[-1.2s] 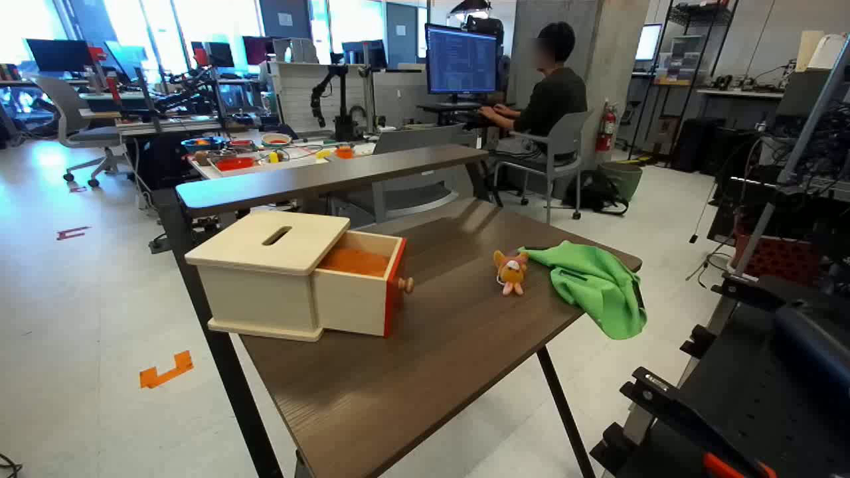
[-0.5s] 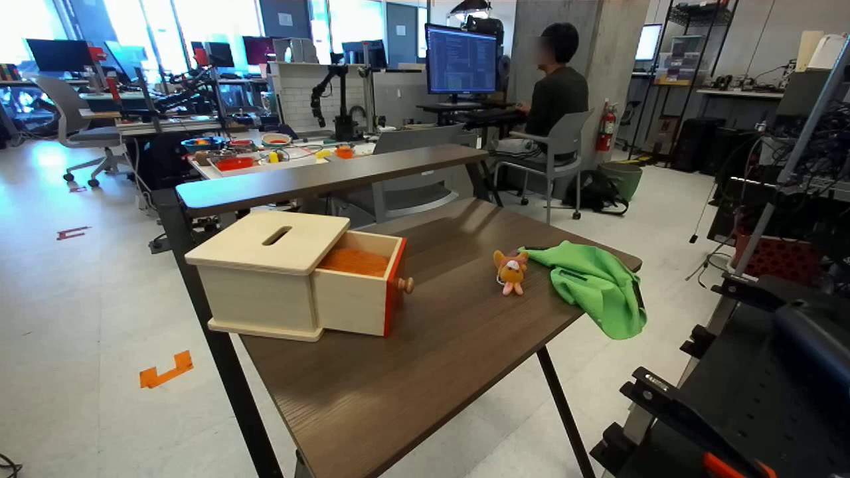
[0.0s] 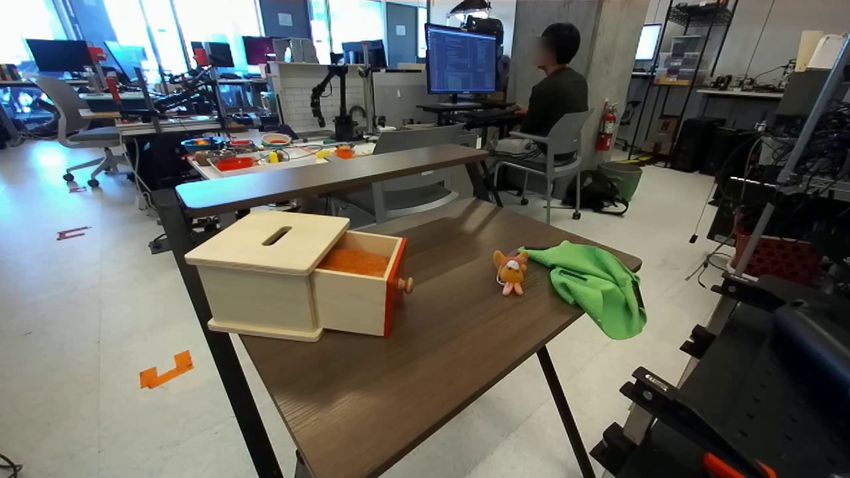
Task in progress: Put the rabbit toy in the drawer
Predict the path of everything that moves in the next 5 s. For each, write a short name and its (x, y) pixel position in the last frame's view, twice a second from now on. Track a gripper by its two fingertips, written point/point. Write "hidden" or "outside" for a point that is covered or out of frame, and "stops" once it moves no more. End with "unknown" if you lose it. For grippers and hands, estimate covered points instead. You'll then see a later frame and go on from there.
orange plush rabbit toy: (510, 271) (510, 271) (510, 271) (510, 271) (511, 271) (513, 272) (515, 271) (509, 260) (483, 219) (445, 184) (402, 217)
gripper: outside (616, 110)/(566, 115) (572, 201)/(524, 211) (567, 227)/(522, 239) (557, 247)/(513, 261) (542, 270)/(509, 281) (526, 280)/(518, 283) (520, 276)/(515, 277) (494, 230)/(489, 232) (457, 197)/(451, 197) (414, 229)/(408, 230)

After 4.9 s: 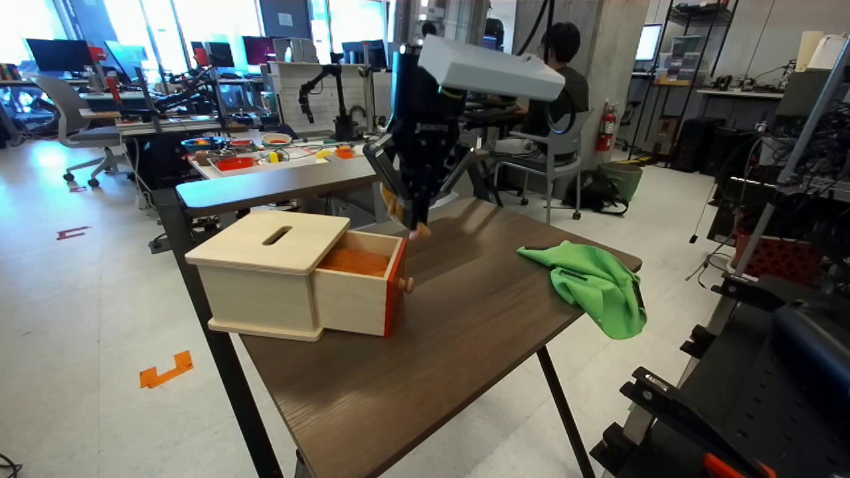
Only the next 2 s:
orange plush rabbit toy: (405, 212) (383, 247) (375, 249) (367, 249) (361, 248)
gripper: (418, 224)/(412, 225) (394, 254)/(388, 255) (378, 261)/(363, 263) (383, 256)/(333, 263) (387, 250)/(327, 258)

